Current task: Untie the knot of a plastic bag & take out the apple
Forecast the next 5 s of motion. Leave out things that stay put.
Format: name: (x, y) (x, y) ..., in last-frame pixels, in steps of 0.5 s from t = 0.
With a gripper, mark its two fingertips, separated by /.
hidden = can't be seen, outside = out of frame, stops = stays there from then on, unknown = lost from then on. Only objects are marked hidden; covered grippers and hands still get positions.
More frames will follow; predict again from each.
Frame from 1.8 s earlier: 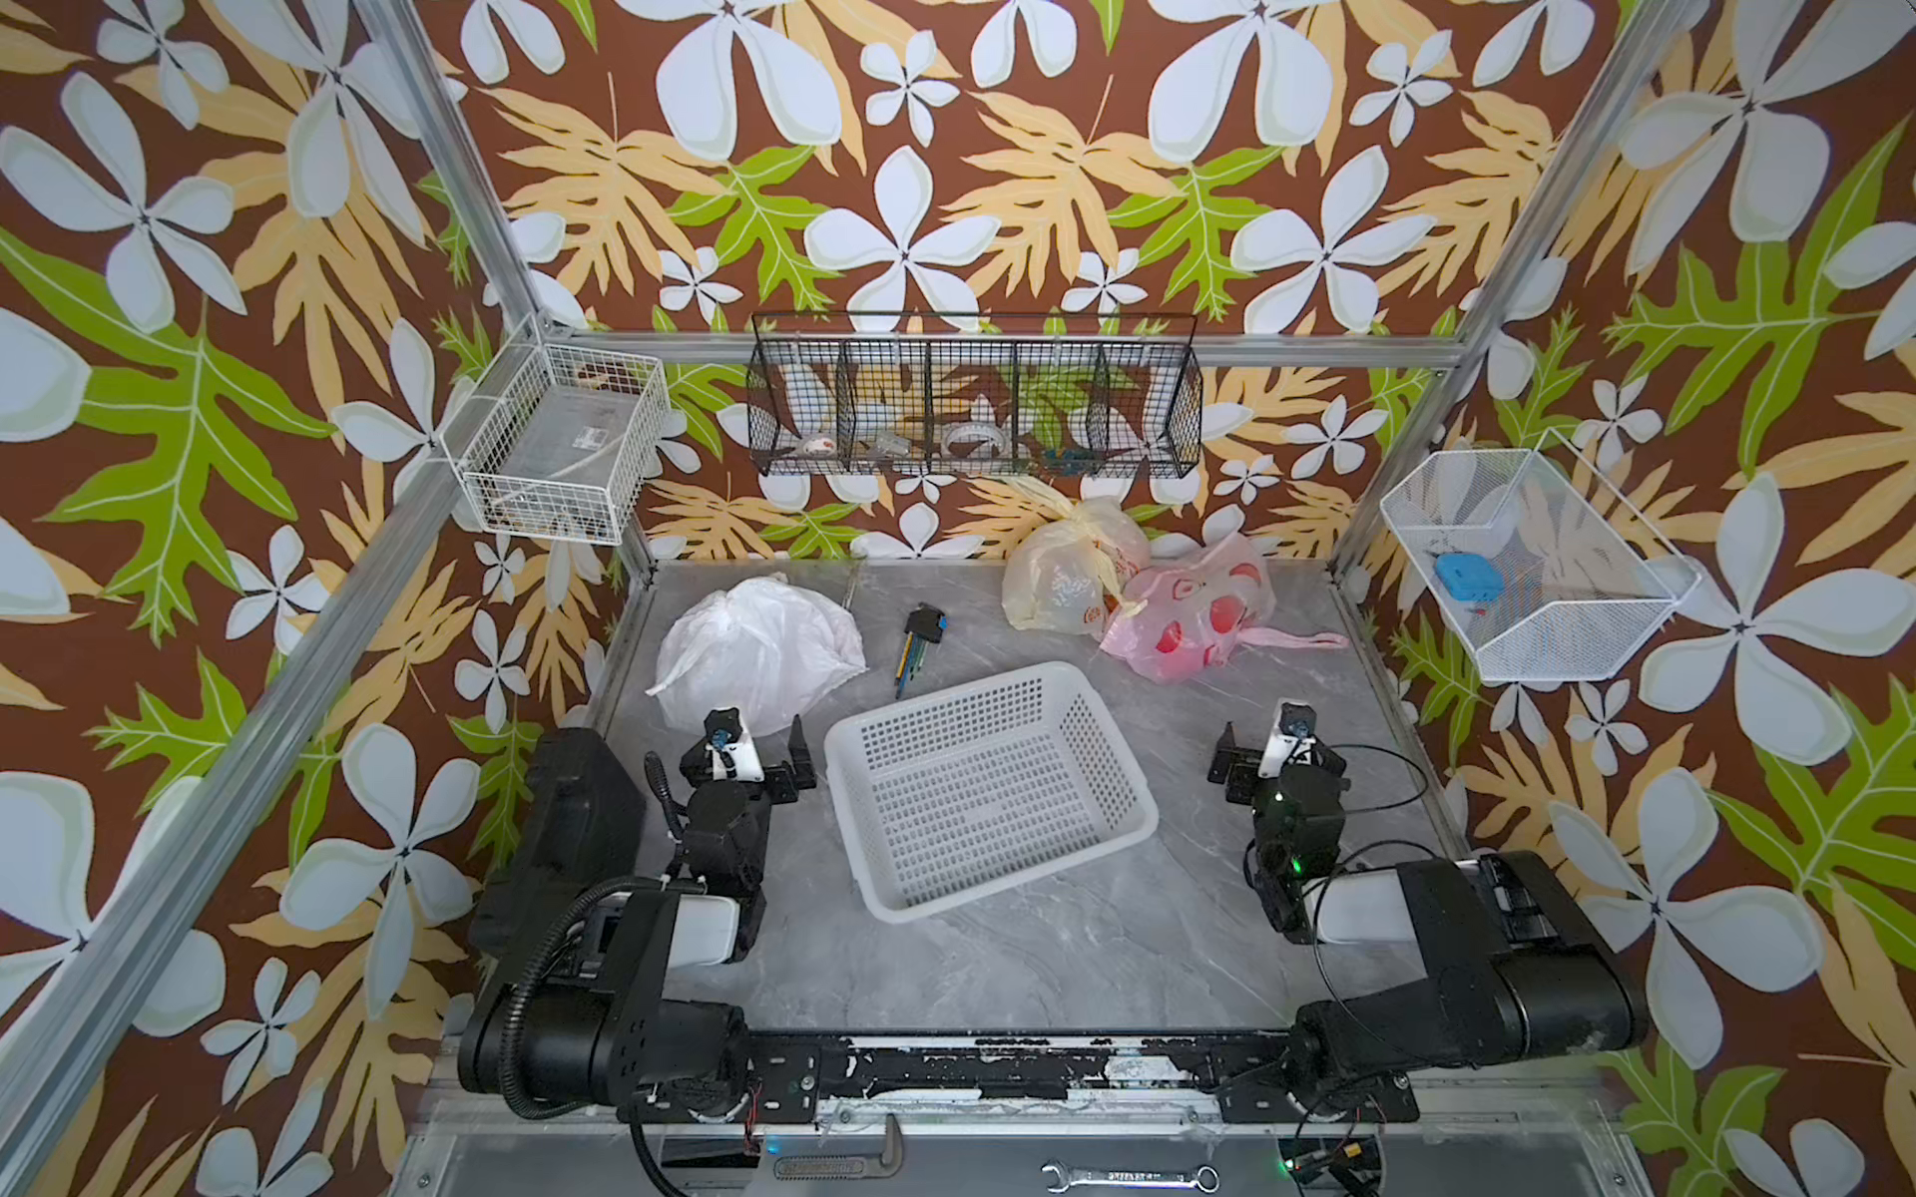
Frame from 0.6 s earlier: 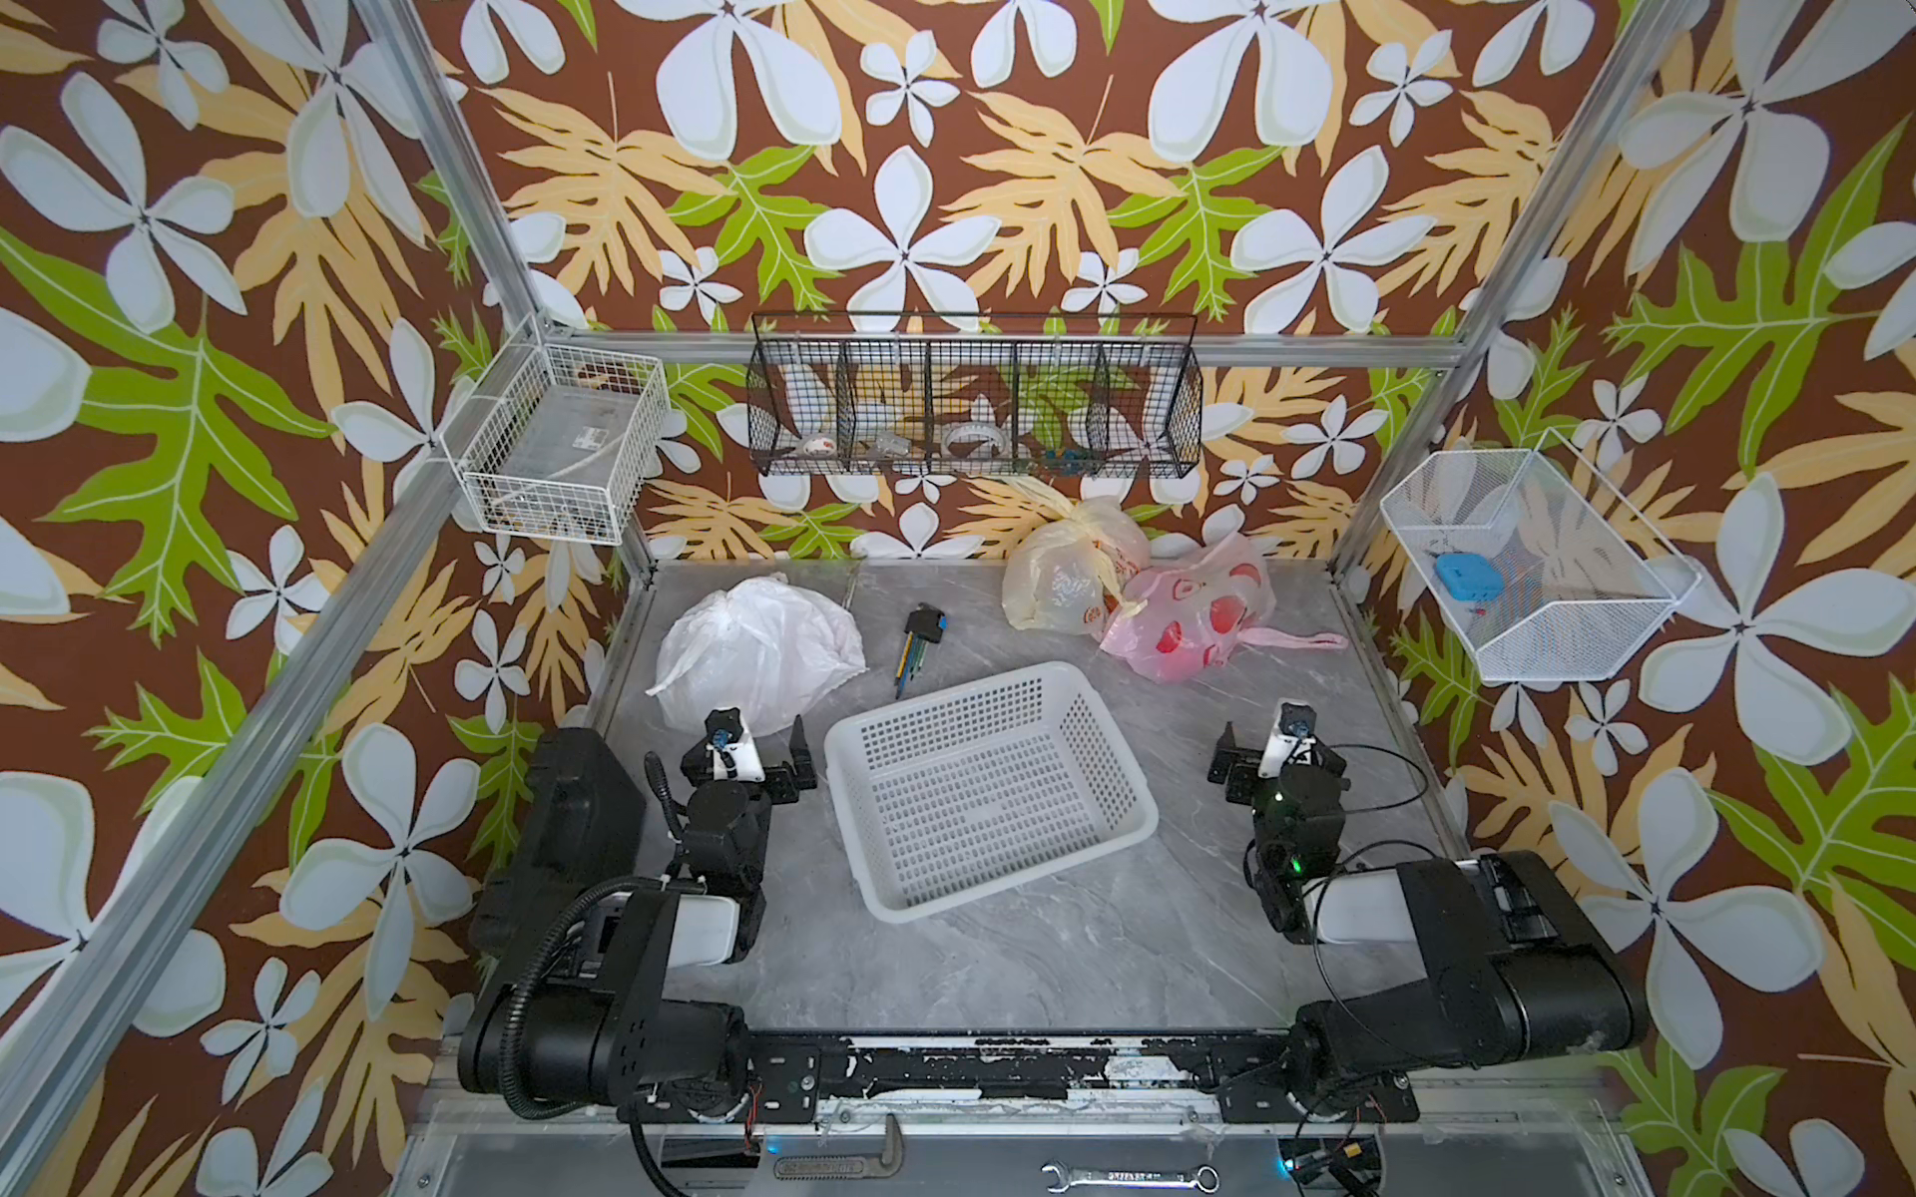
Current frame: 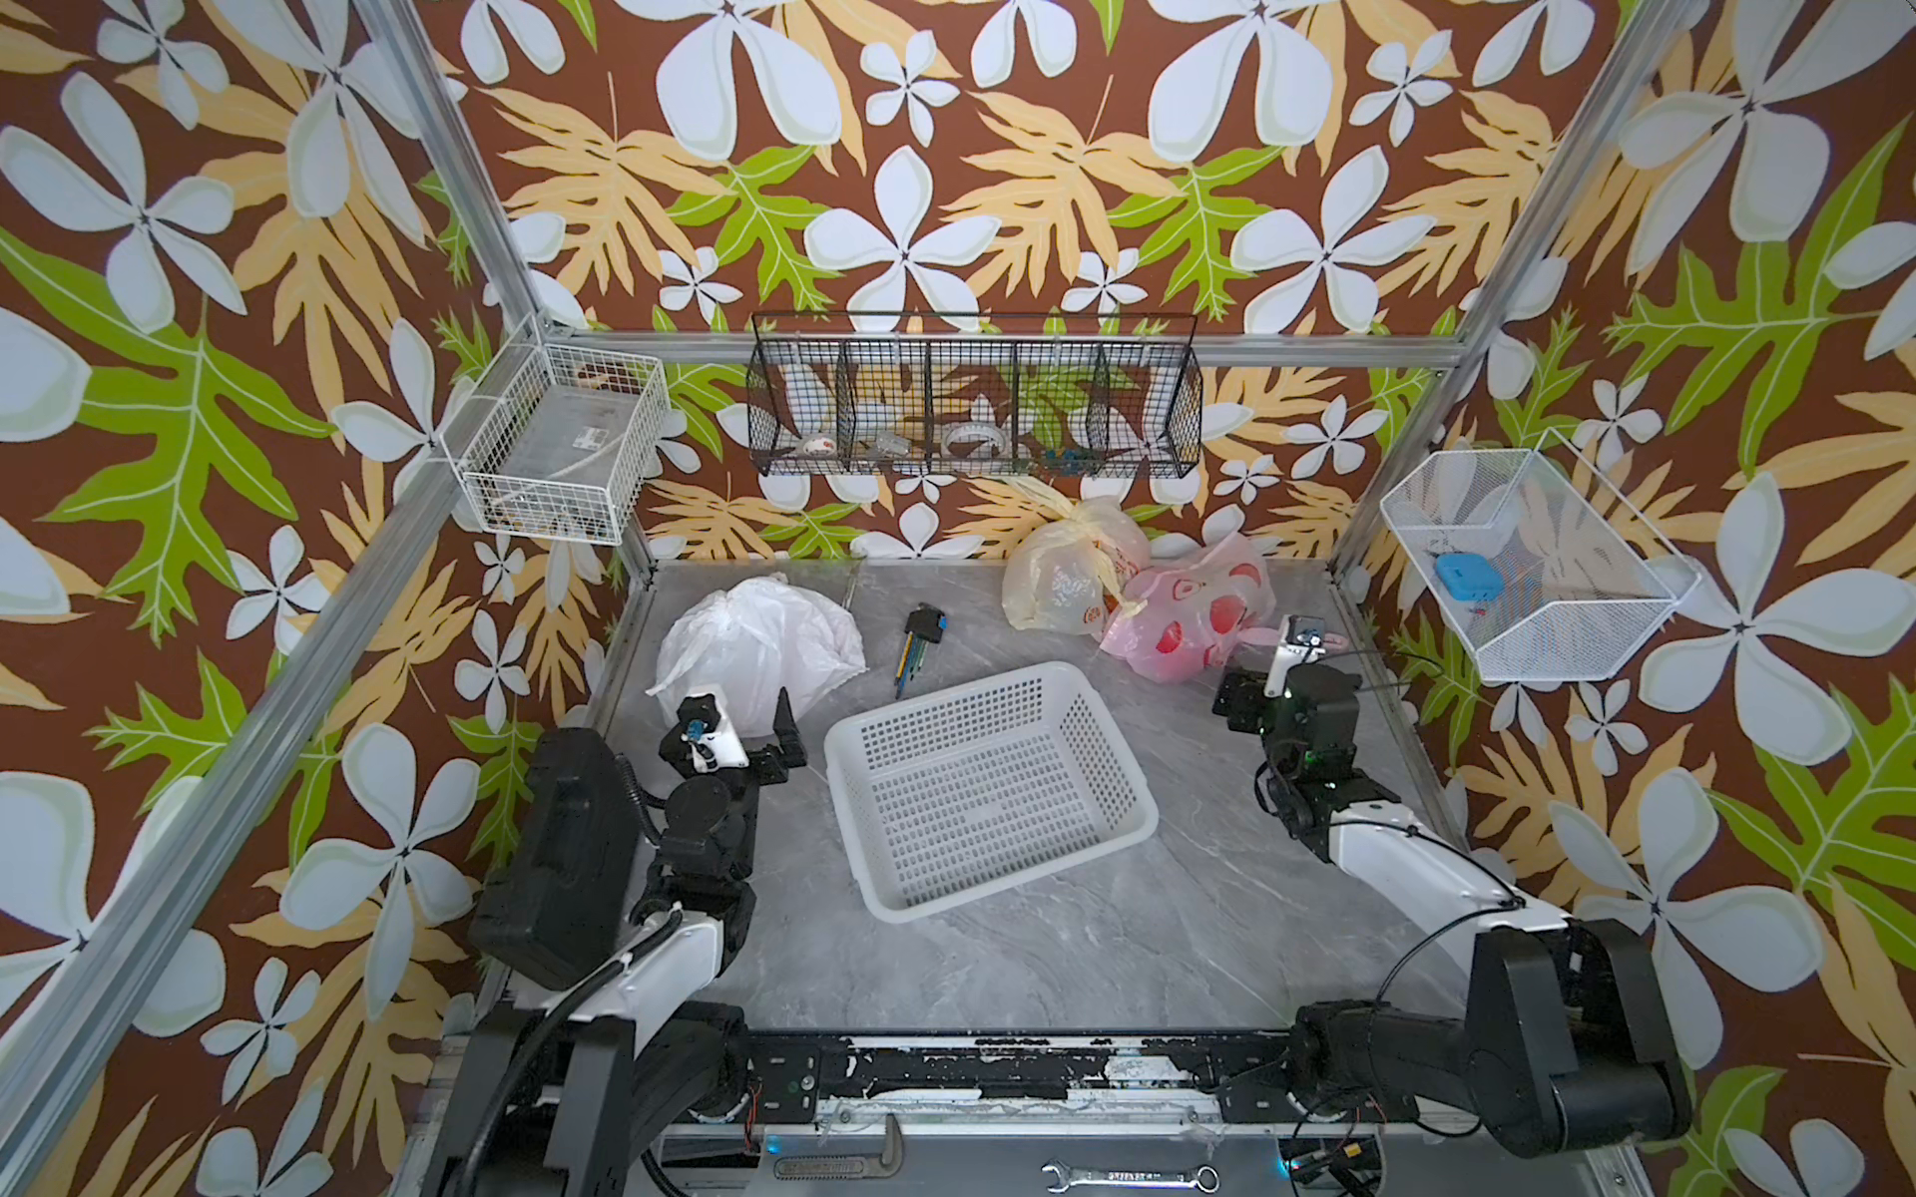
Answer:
pink plastic bag: (1192, 610) (1190, 637) (1189, 663) (1193, 708) (1204, 779) (1212, 769) (1217, 752) (1234, 790) (1264, 856) stops
robot's left gripper: (700, 702)/(780, 692) (783, 681)/(852, 676) (827, 789)/(865, 781) (855, 771)/(861, 770) (830, 731)/(860, 730) (1071, 741)/(1111, 777) (1225, 807)/(1266, 864) (1276, 815)/(1279, 818) (1261, 765)/(1284, 781) (1221, 757)/(1256, 793) (1247, 800)/(1272, 831)
robot's right gripper: (1230, 662)/(1297, 671) (1178, 628)/(1236, 641) (1183, 664)/(1185, 664) (1258, 688)/(1259, 688) (1178, 706)/(1238, 699) (1298, 740)/(1362, 767) (1269, 799)/(1321, 832) (1299, 765)/(1328, 783) (1331, 716)/(1383, 743) (1321, 766)/(1378, 795) (1306, 807)/(1358, 837)

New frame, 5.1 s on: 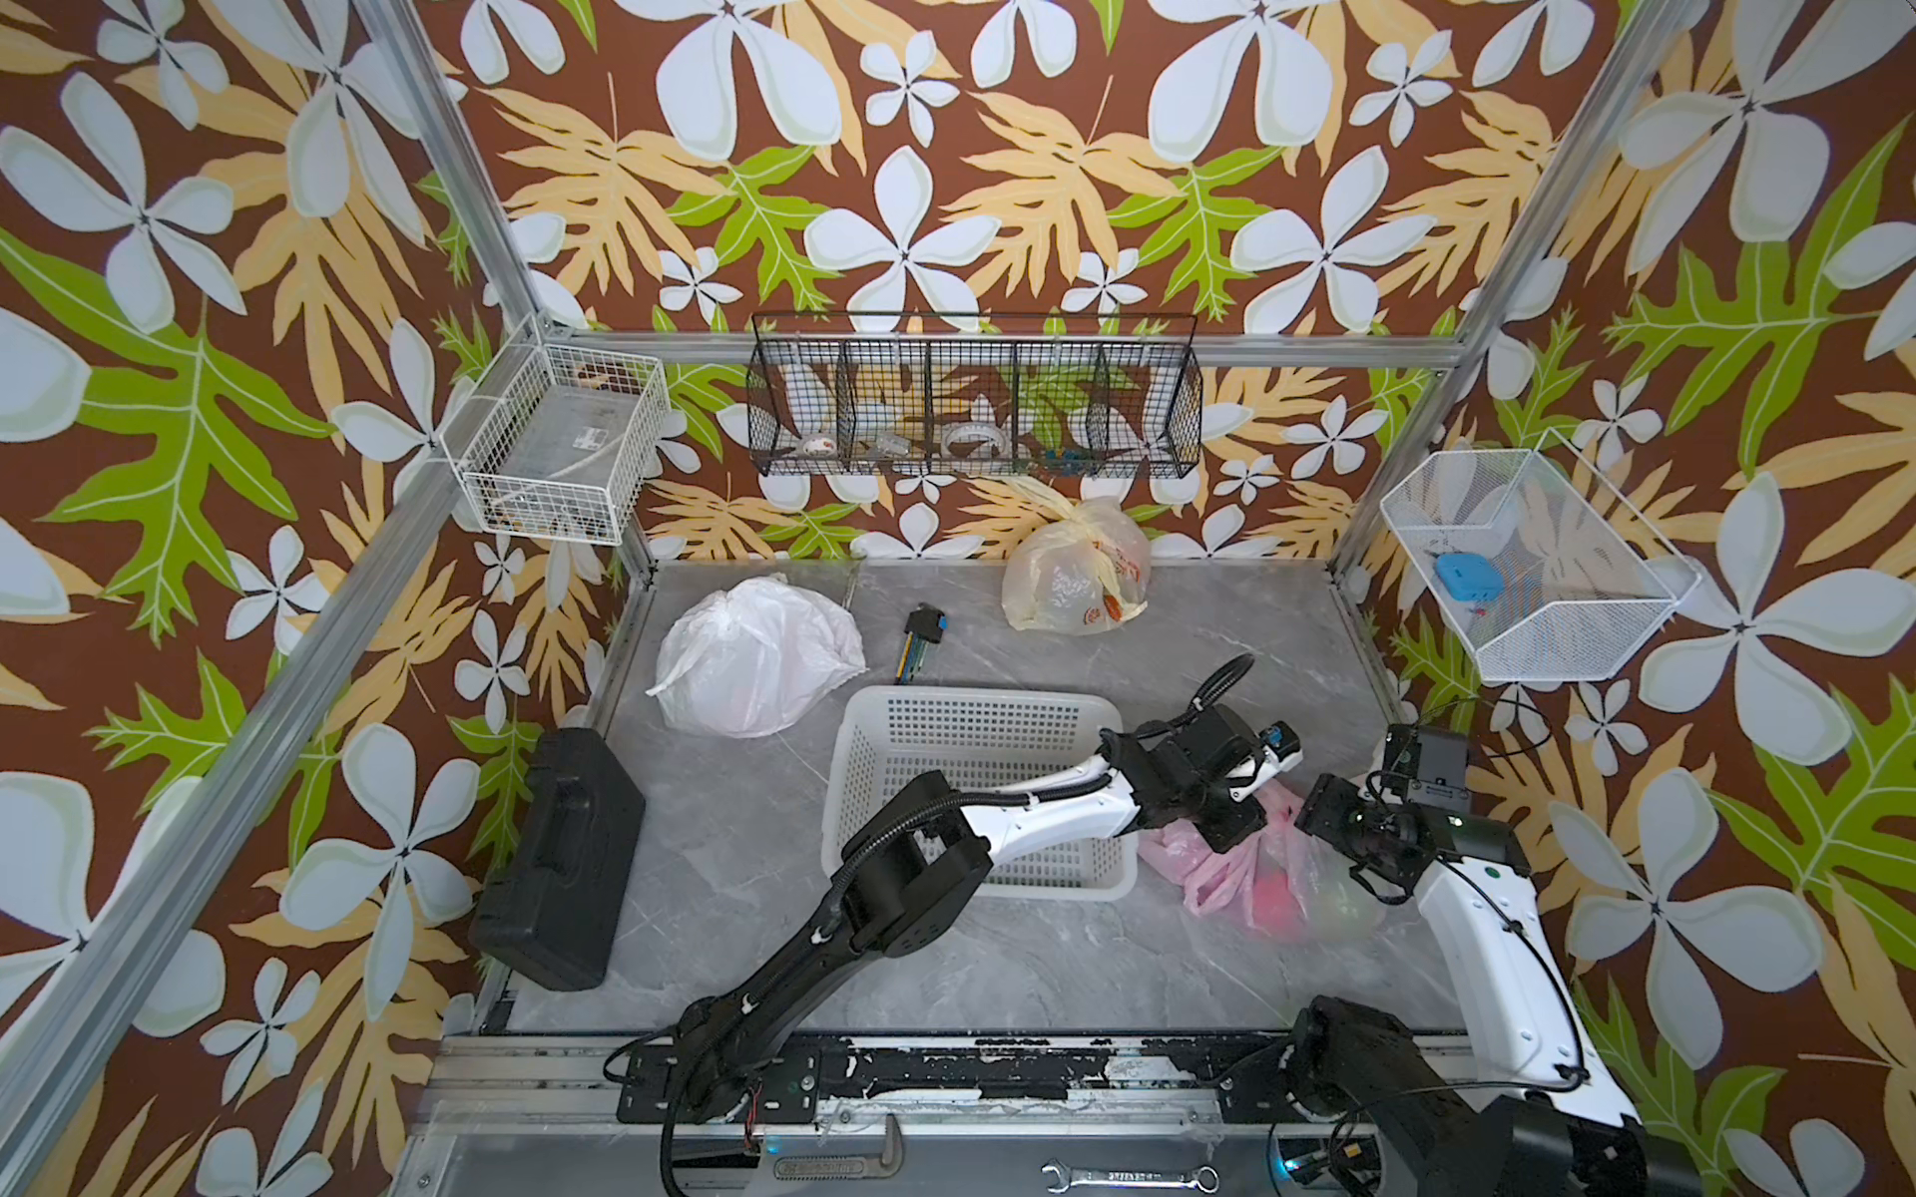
pink plastic bag: (1260, 859) (1234, 830) (1221, 805) (1210, 797) stops
robot's left gripper: (1250, 806)/(1266, 826) (1217, 775)/(1218, 776) (1202, 770)/(1203, 771) (1185, 799)/(1186, 800) (1171, 804)/(1197, 835) (1213, 753)/(1241, 794) (1184, 826)/(1185, 828) (1121, 860)/(1138, 899) (1186, 817)/(1212, 864) (1162, 858)/(1164, 861) (1164, 891)/(1164, 893)
robot's right gripper: (1304, 807)/(1356, 837) (1252, 798)/(1295, 824) (1203, 804)/(1246, 818) (1255, 753)/(1258, 754) (1264, 731)/(1266, 732) (1257, 741)/(1259, 741) (1269, 714)/(1270, 715) (1265, 695)/(1267, 696) (1266, 703)/(1268, 704) (1266, 692)/(1268, 693) (1246, 687)/(1288, 708)

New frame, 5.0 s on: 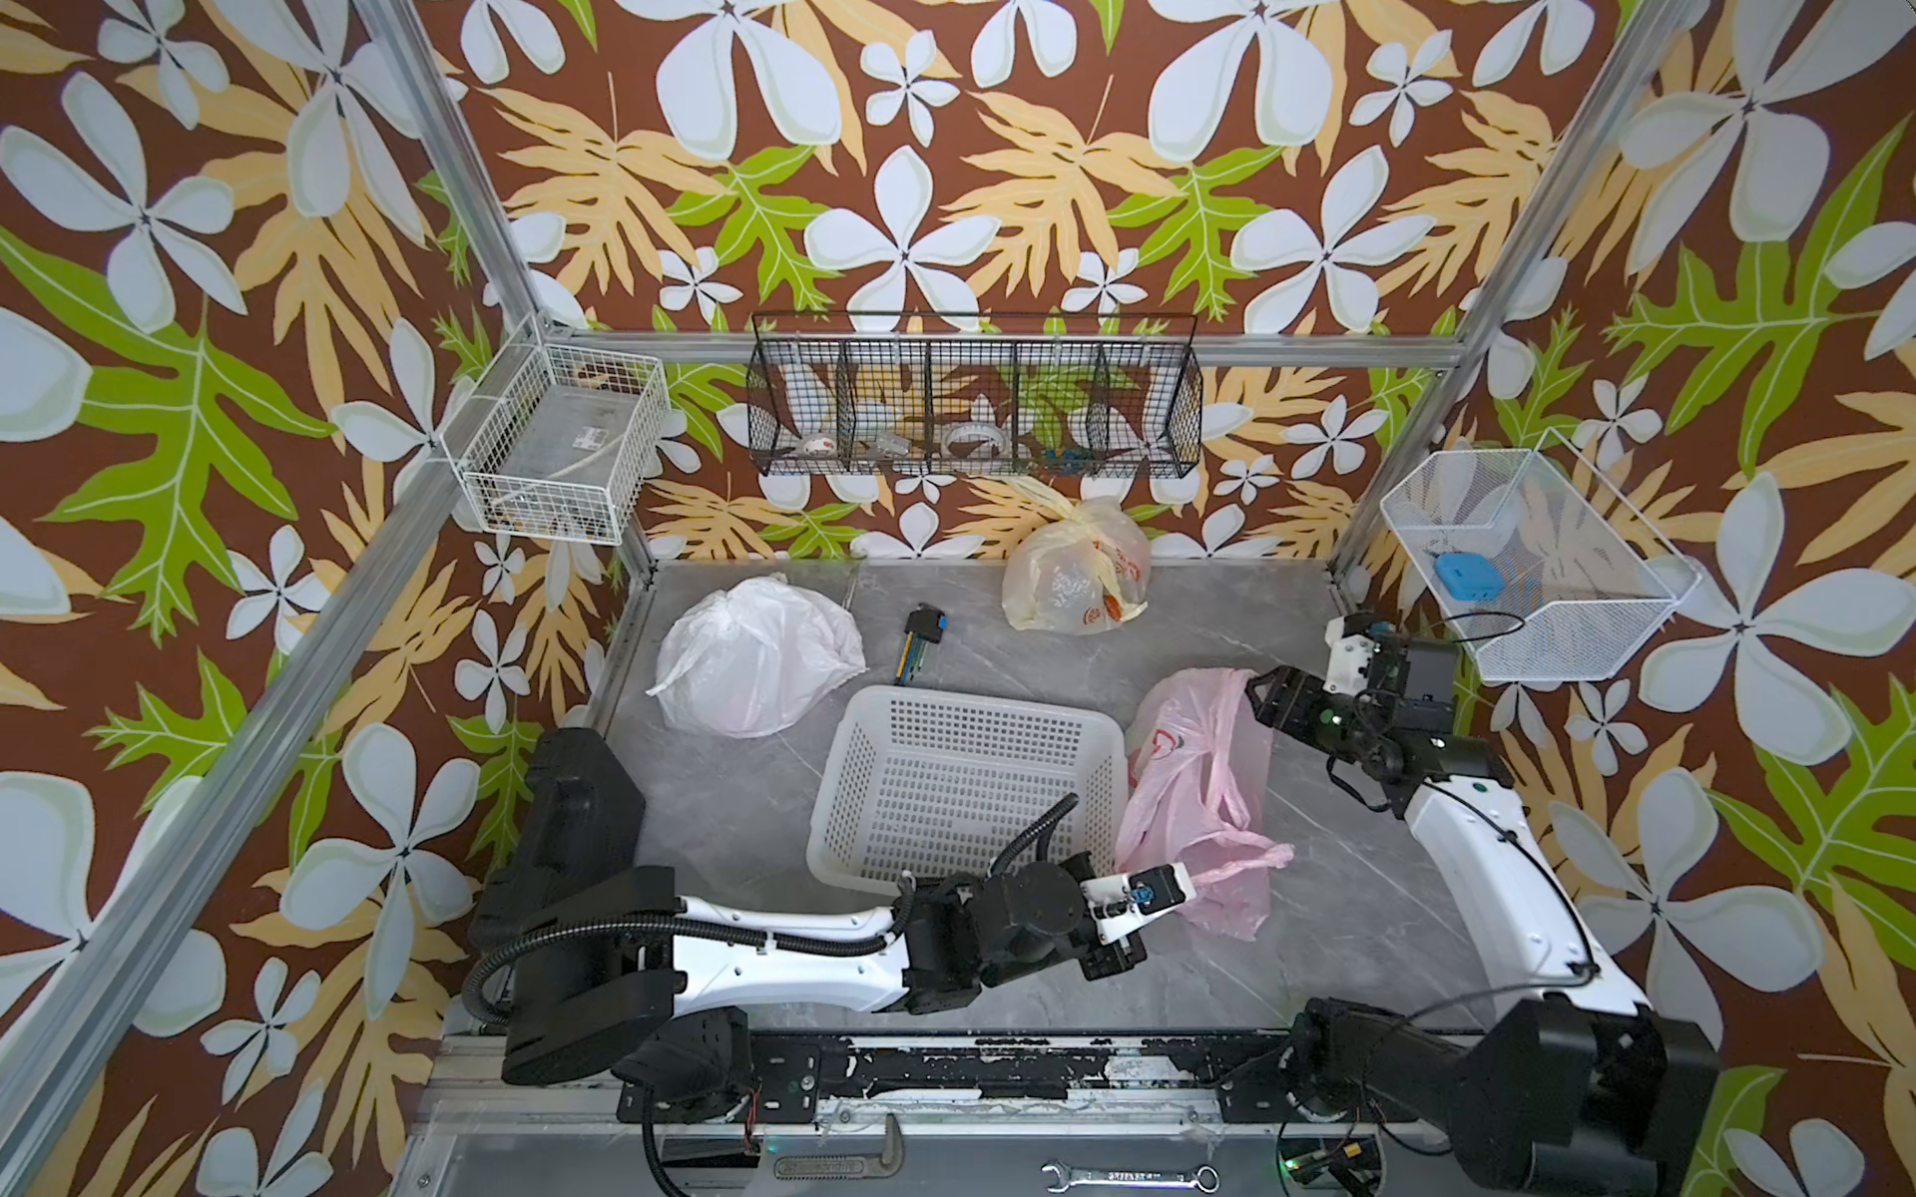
robot's left gripper: (1167, 890)/(1168, 891) (1197, 902)/(1197, 904) (1188, 913)/(1188, 915) (1166, 855)/(1189, 919) (1171, 753)/(1216, 797) (1203, 735)/(1205, 736) (1182, 735)/(1184, 736) (1179, 727)/(1181, 728) (1170, 696)/(1171, 697) (1151, 711)/(1165, 716) (1121, 750)/(1148, 763)
robot's right gripper: (1248, 687)/(1292, 707) (1227, 774)/(1260, 793) (1207, 769)/(1208, 770) (1234, 719)/(1235, 719) (1236, 703)/(1237, 703) (1214, 663)/(1254, 678) (1237, 741)/(1278, 759) (1189, 790)/(1194, 791) (1264, 737)/(1267, 738) (1233, 882)/(1242, 885) (1235, 804)/(1272, 815)

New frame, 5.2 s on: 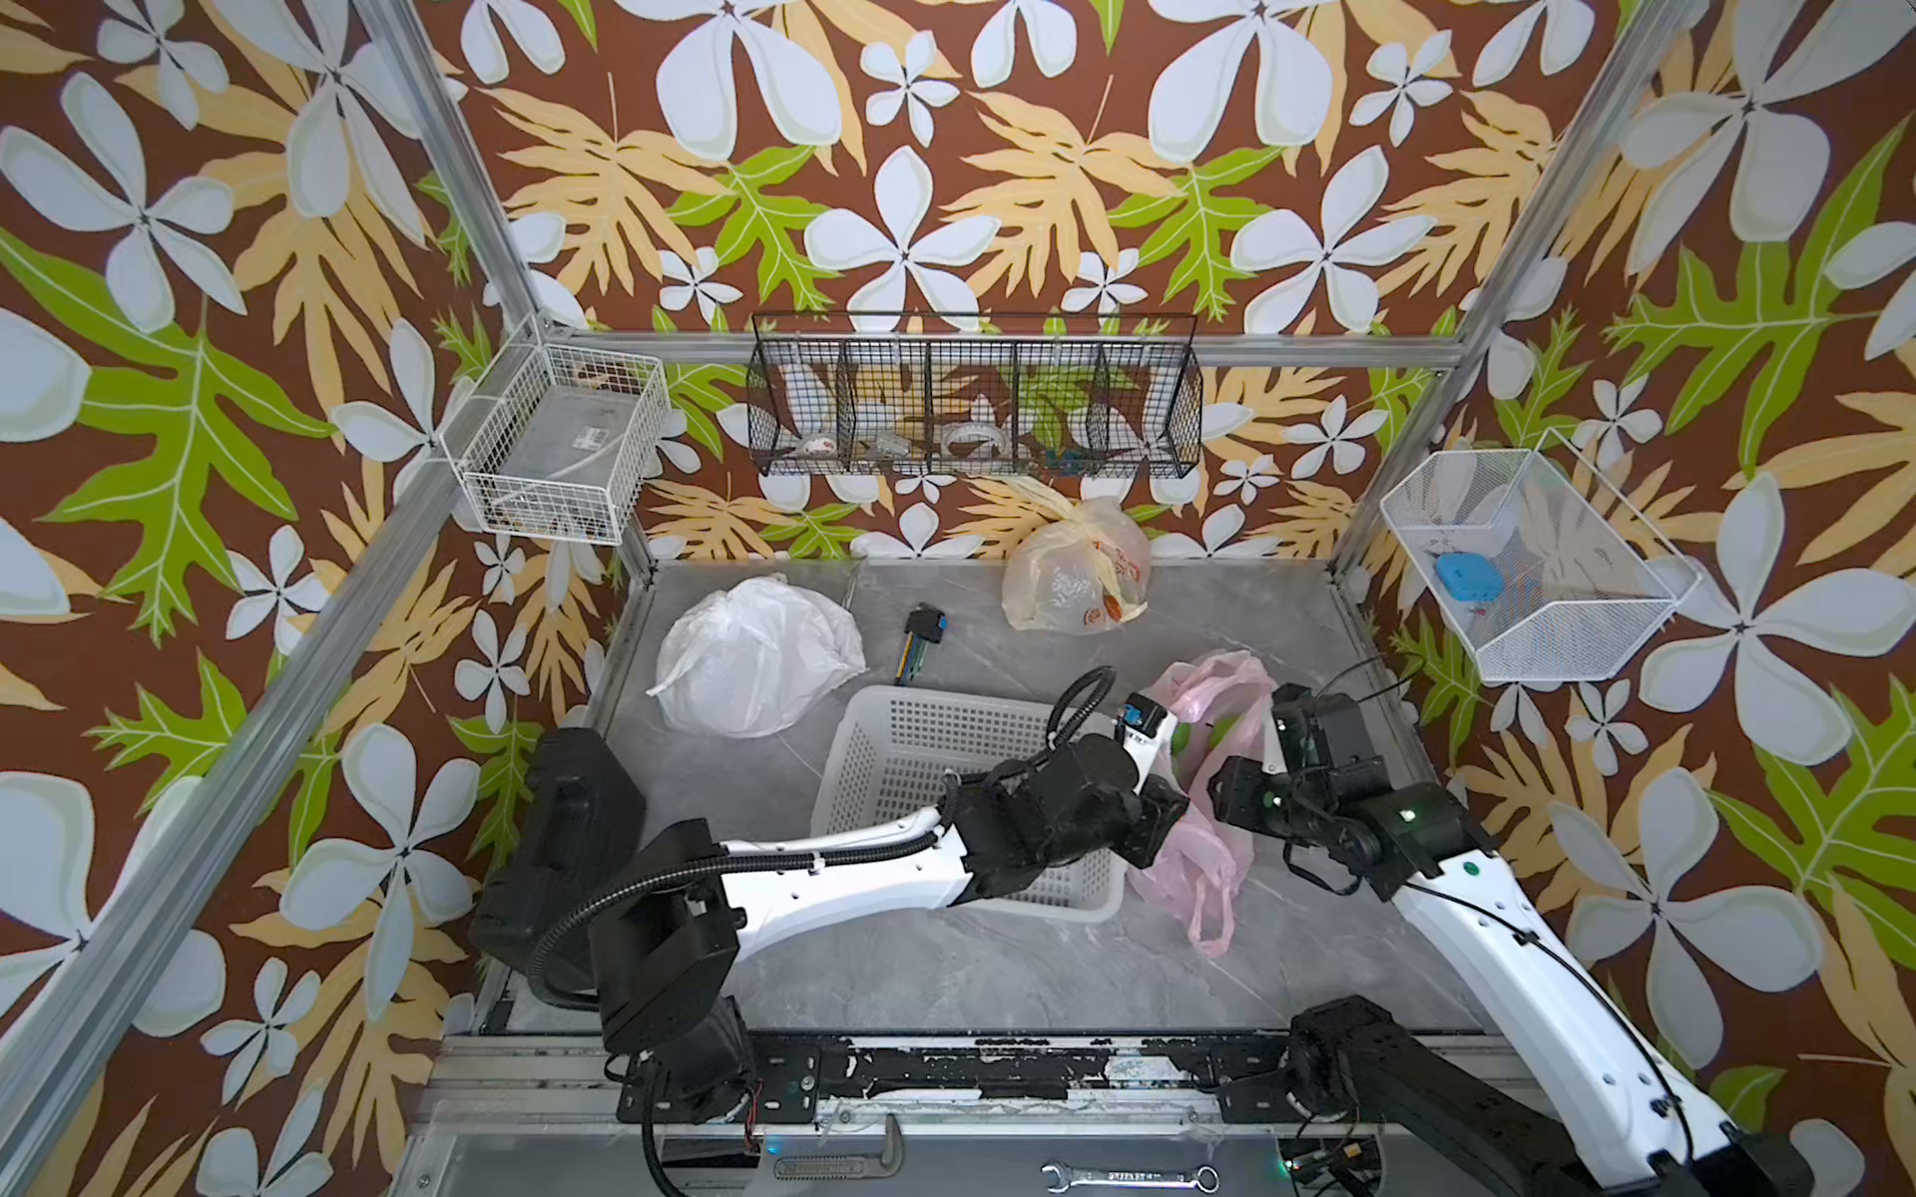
white plastic basket: (970, 799) (970, 799) (947, 790) (931, 784) stops
green apple: (1221, 733) (1218, 745) (1220, 743) (1207, 737) (1184, 729) (1163, 730) hidden hidden (1165, 748) (1108, 743) (1108, 730)
robot's left gripper: (1157, 786)/(1185, 802) (1163, 855)/(1169, 858) (1143, 831)/(1144, 832) (1128, 829)/(1129, 830) (1127, 834)/(1128, 835) (1128, 836)/(1130, 837) (1129, 838)/(1130, 838) (1130, 815)/(1147, 824) (1076, 812)/(1098, 822) (995, 818)/(1025, 828) (1027, 800)/(1067, 814)
robot's right gripper: (1210, 786)/(1247, 797) (1209, 805)/(1224, 809) (1221, 832)/(1221, 832) (1211, 801)/(1227, 804) (1170, 777)/(1185, 780) (1142, 758)/(1178, 767) (1124, 749)/(1153, 755) (1180, 748)/(1210, 752) (1175, 743)/(1207, 743) (1025, 760)/(1059, 756) (1039, 725)/(1084, 718)

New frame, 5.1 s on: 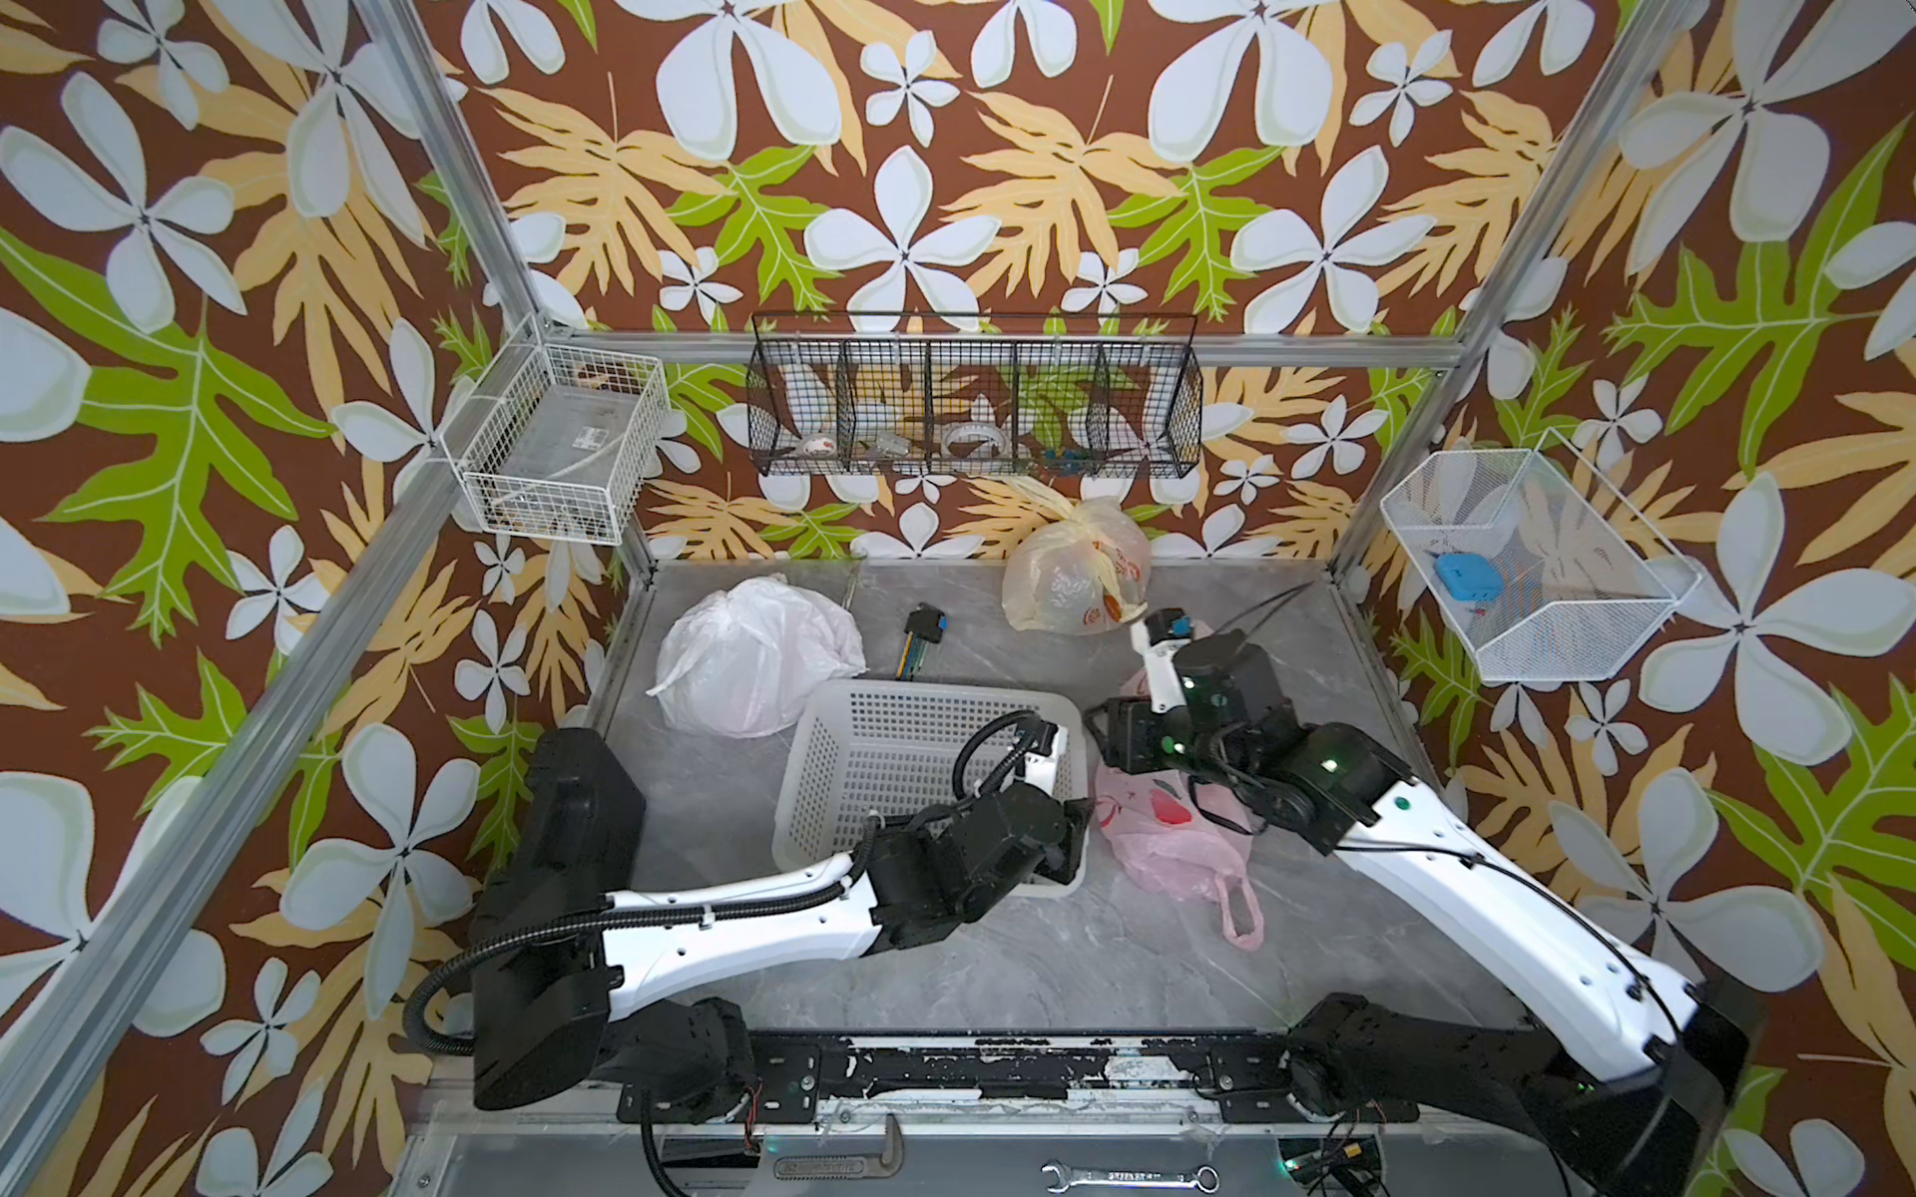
green apple: (1108, 727) (1017, 786) (1019, 782) (1015, 781) stops
robot's left gripper: (1055, 794)/(1093, 807) (1175, 815)/(1227, 839) (1136, 890)/(1146, 895) (1146, 875)/(1161, 882) (1148, 830)/(1203, 850) (1124, 866)/(1133, 870) (1133, 871)/(1134, 872) stops
robot's right gripper: (1085, 718)/(1128, 714) (1201, 778)/(1245, 783) (1174, 847)/(1204, 852) (1185, 828)/(1219, 836) (1176, 802)/(1219, 816) (1223, 823)/(1224, 823) (1217, 855)/(1247, 864) (1224, 808)/(1245, 815) (1182, 777)/(1218, 785) (1162, 789)/(1217, 797) (1169, 774)/(1212, 779)

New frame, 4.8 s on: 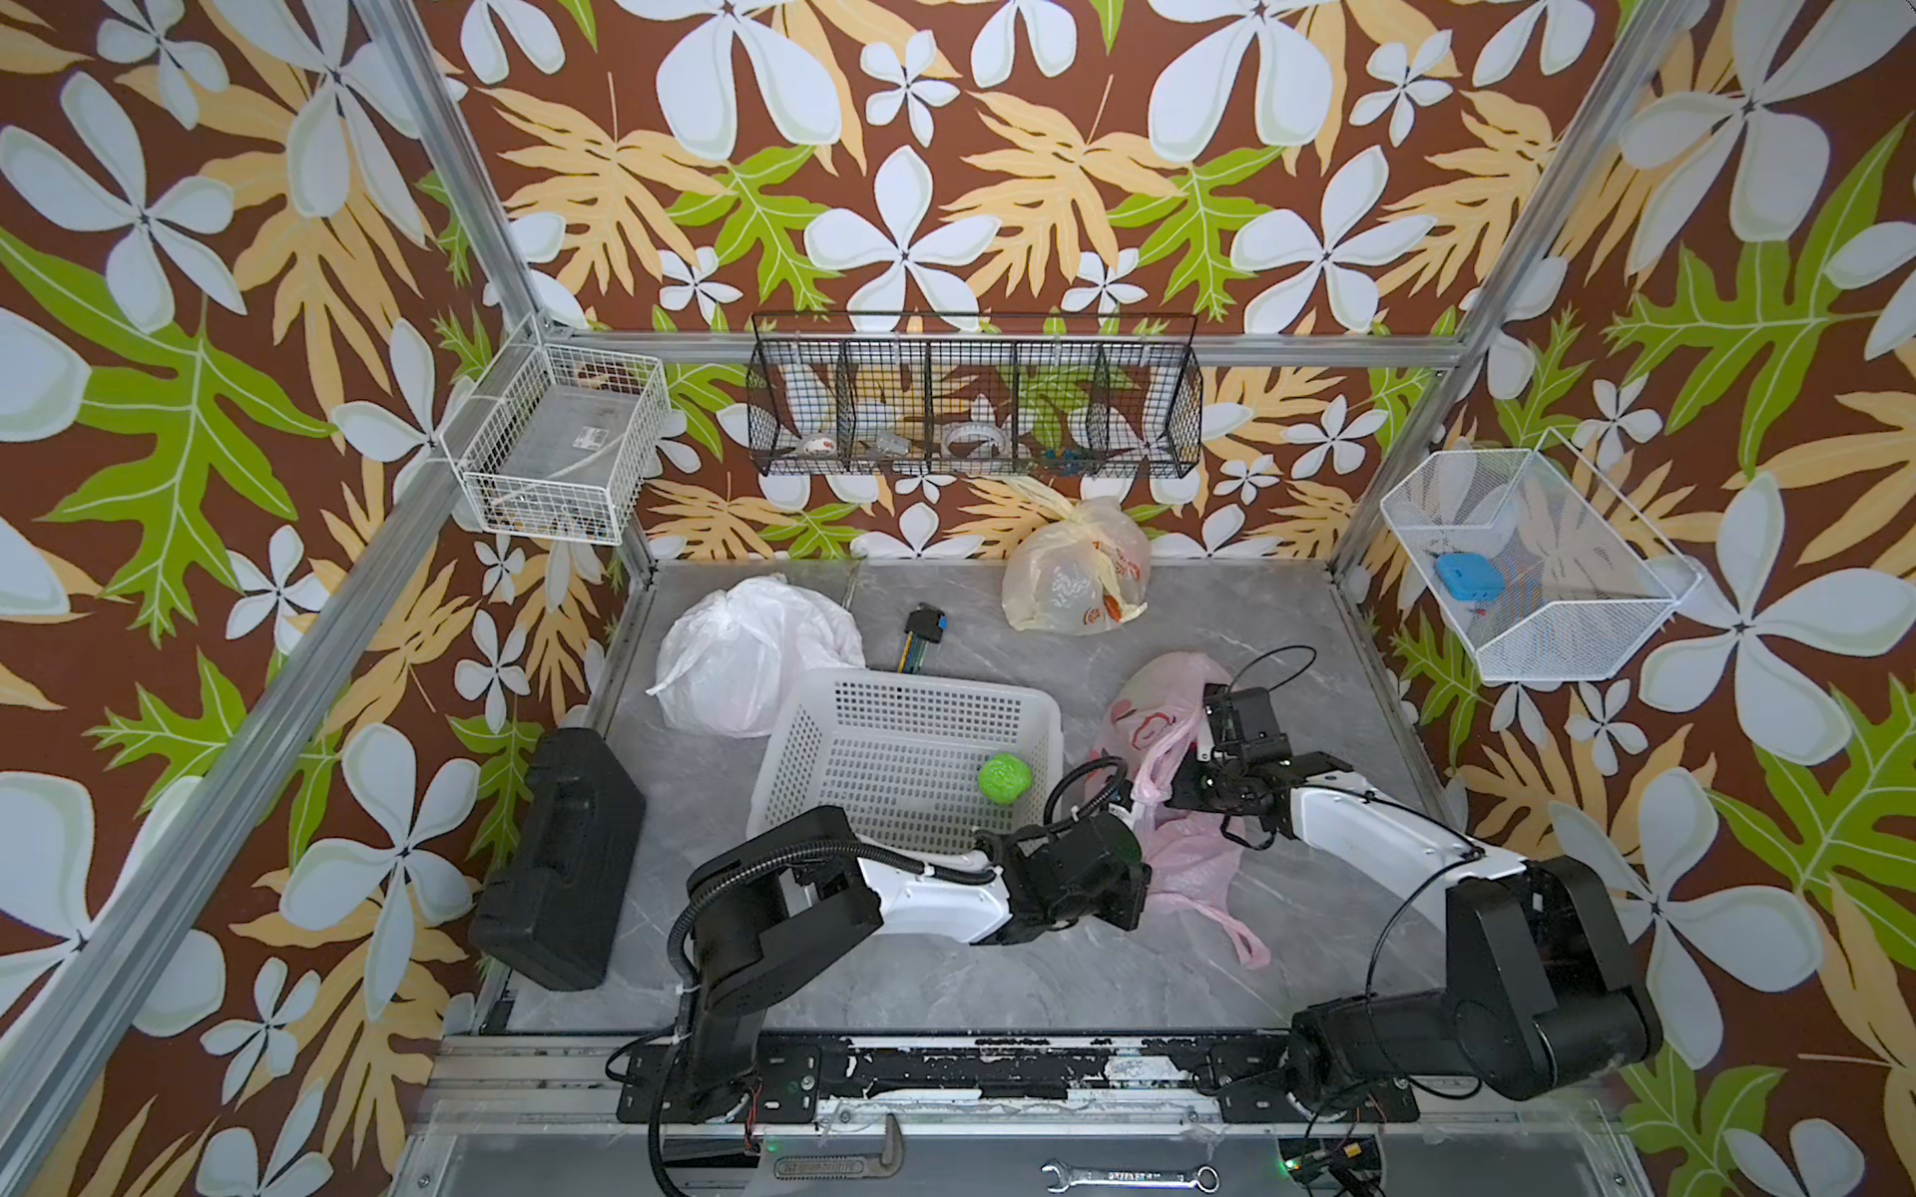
pink plastic bag: (1179, 799) (1179, 799) (1176, 798) (1172, 795) (1170, 797) (1198, 819) (1196, 823) (1194, 829) (1194, 838) stops
green apple: (1003, 778) (1003, 778) (1003, 778) (1003, 778) (1002, 778) (998, 781) (997, 783) (994, 784) (990, 784) (978, 802) (962, 832)
red apple: hidden (1179, 793) (1177, 792) (1175, 789) (1177, 786) (1209, 779) (1179, 771) (1099, 757) (1009, 742) (931, 763) (860, 808)
robot's right gripper: (1162, 780)/(1202, 785) (1173, 769)/(1223, 776) (1148, 769)/(1196, 775) (1146, 774)/(1200, 780) (1139, 763)/(1182, 767) (1188, 781)/(1234, 787) (1157, 765)/(1199, 772) (1129, 695)/(1171, 696) (986, 700)/(1026, 691) (950, 708)/(999, 695) (1105, 719)/(1158, 710)

